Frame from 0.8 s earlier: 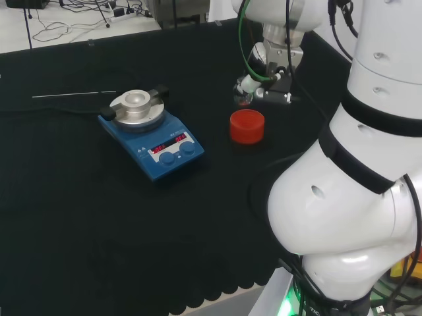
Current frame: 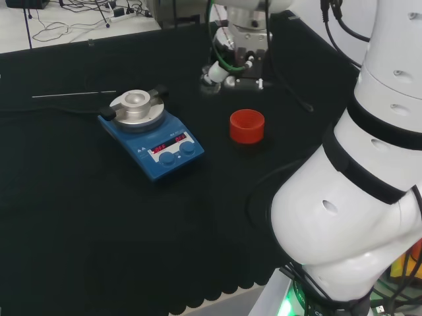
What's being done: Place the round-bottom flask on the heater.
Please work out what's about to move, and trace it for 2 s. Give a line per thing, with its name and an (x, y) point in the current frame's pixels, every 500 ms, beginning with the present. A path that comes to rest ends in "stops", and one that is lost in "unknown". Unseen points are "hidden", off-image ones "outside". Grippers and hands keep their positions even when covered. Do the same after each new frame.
round-bottom glass flask with white neck: (213, 80) (174, 68) (142, 68) (134, 78) (136, 85)
robot's hand: (212, 78) (173, 65) (140, 64) (132, 78) (133, 84)

